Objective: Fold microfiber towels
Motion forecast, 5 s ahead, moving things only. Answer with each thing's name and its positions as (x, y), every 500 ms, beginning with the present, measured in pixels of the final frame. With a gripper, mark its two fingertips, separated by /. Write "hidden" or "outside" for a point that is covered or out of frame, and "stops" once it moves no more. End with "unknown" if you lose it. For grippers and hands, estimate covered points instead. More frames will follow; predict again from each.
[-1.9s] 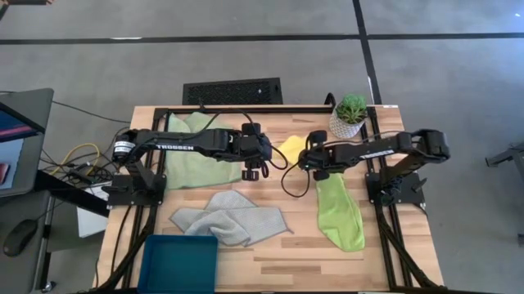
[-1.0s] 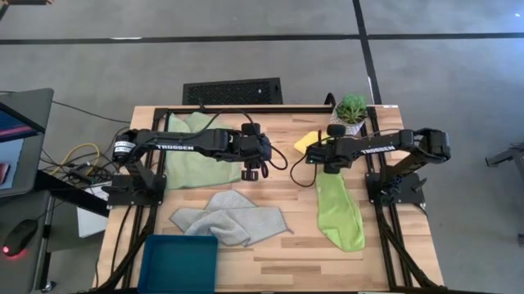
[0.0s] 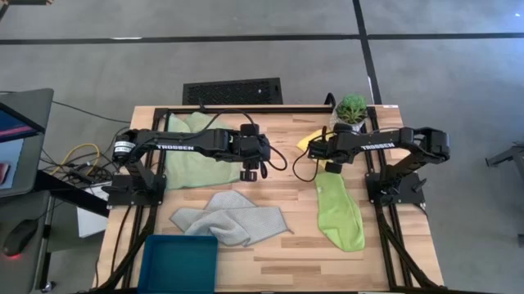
yellow folded towel: (316, 146) (316, 146) (317, 147) (318, 147) (318, 147) (318, 147) (318, 147) (317, 146) (314, 145) (305, 147) (276, 162)
robot's left gripper: (261, 149)/(260, 158) (260, 149)/(260, 158) (280, 152)/(279, 161) (303, 155)/(302, 163) (314, 157)/(313, 165) (314, 156)/(312, 163) (313, 153)/(312, 160) (308, 148)/(307, 156) (303, 150)/(303, 151) (289, 160)/(289, 160) (260, 172)/(260, 172)
robot's right gripper: (336, 148)/(338, 141) (329, 147)/(333, 136) (324, 150)/(330, 138) stops

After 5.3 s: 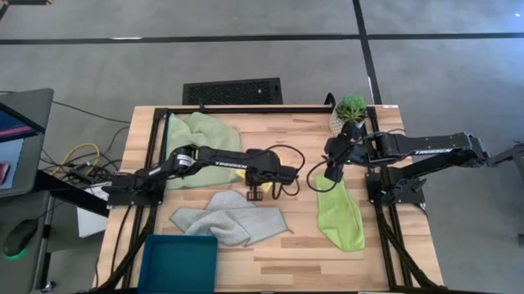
yellow folded towel: (256, 175) (253, 190) (249, 204) (247, 216) (248, 223) (242, 231) (234, 239) (239, 231) (233, 217) (222, 204) (202, 208)
robot's left gripper: (249, 178)/(249, 178) (247, 195)/(247, 195) (246, 206)/(246, 206) (243, 216)/(243, 216) (240, 221)/(240, 221) (227, 235)/(227, 236) (222, 241)/(222, 241) (234, 223)/(234, 223) (245, 190)/(245, 190) (212, 191)/(212, 191) (191, 198)/(191, 198)

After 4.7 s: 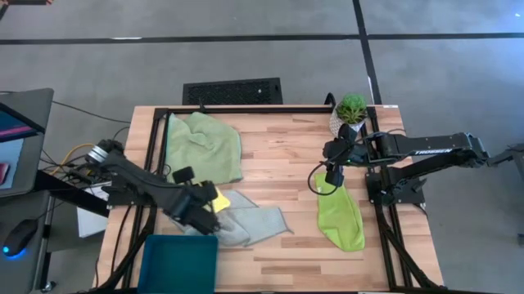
yellow folded towel: (210, 202) (196, 212) (190, 227) (187, 237) (183, 248) (184, 257) (185, 261) stops
robot's left gripper: (200, 193)/(200, 193) (187, 207)/(187, 207) (180, 235)/(180, 235) (177, 258)/(177, 258) (173, 275)/(173, 275) (175, 283)/(175, 283) (178, 277)/(179, 279) (176, 275)/(179, 281) (178, 256)/(182, 263) (174, 226)/(179, 230) (185, 217)/(191, 221)
robot's right gripper: (320, 162)/(324, 149) (320, 162)/(324, 149) (320, 162)/(324, 149) (317, 171)/(319, 157) (315, 170)/(317, 157) (315, 171)/(316, 158) (315, 171)/(316, 158) (314, 171)/(316, 158) (307, 170)/(308, 157) (273, 180)/(270, 167) (249, 186)/(246, 174)

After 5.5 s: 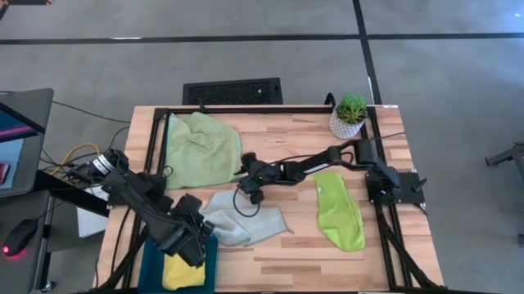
pale green towel: (202, 152) (203, 152) (204, 152) (209, 151) (212, 150) (214, 148) stops
robot's left gripper: (191, 208)/(197, 212) (192, 206)/(198, 209) (192, 205)/(199, 209) (196, 203)/(201, 207) (202, 203)/(207, 205) (207, 191)/(213, 193) (225, 176)/(230, 179) (232, 170)/(237, 173) stops
robot's right gripper: (237, 185)/(234, 173) (237, 175)/(235, 164) (243, 165)/(243, 164) (258, 156)/(257, 156) (262, 142)/(262, 141) (259, 135)/(259, 134) (256, 122)/(256, 122) stops

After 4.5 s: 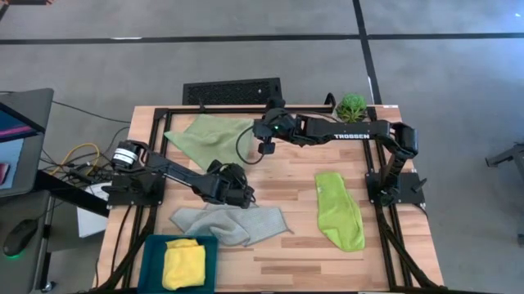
pale green towel: (215, 145) (216, 145) (218, 145) (221, 145) (226, 145) (231, 145) stops
robot's left gripper: (237, 169)/(242, 173) (236, 170)/(241, 174) (230, 173)/(235, 176) (226, 181)/(227, 181) (232, 178)/(232, 178) (250, 181)/(252, 185) (261, 182)/(262, 187) (268, 181)/(268, 185) (268, 176)/(268, 180) (267, 177)/(267, 179) (259, 182)/(259, 182)
robot's right gripper: (256, 121)/(256, 120) (255, 119)/(255, 119) (254, 114)/(254, 114) (257, 110)/(257, 109) (261, 106)/(261, 106) (264, 108)/(264, 108) (264, 115)/(264, 115) (264, 115)/(264, 115) (264, 115)/(264, 115) (264, 115)/(264, 115) (272, 112)/(272, 111)

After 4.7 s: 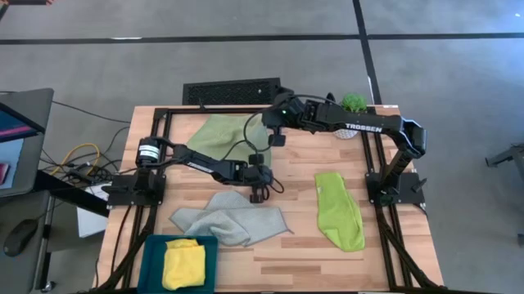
pale green towel: (232, 145) (235, 144) (238, 142) (239, 133) (231, 113) (231, 112) (233, 136) (239, 162) (242, 173) (241, 178) (239, 179)
robot's left gripper: (266, 179)/(266, 180) (253, 181)/(253, 181) (234, 162)/(234, 162) (207, 122)/(207, 122) (191, 87)/(191, 87) (195, 83)/(195, 83) (202, 115)/(202, 115) (218, 149)/(218, 149) (228, 191)/(228, 191) (231, 213)/(231, 213) (215, 199)/(215, 199)
robot's right gripper: (265, 115)/(265, 115) (277, 114)/(277, 114) (289, 122)/(289, 122) (292, 118)/(292, 117) (283, 84)/(283, 84) (287, 86)/(287, 85) (286, 117)/(286, 116) (291, 132)/(291, 131) (297, 152)/(297, 152) (284, 154)/(284, 153) (262, 139)/(262, 139)

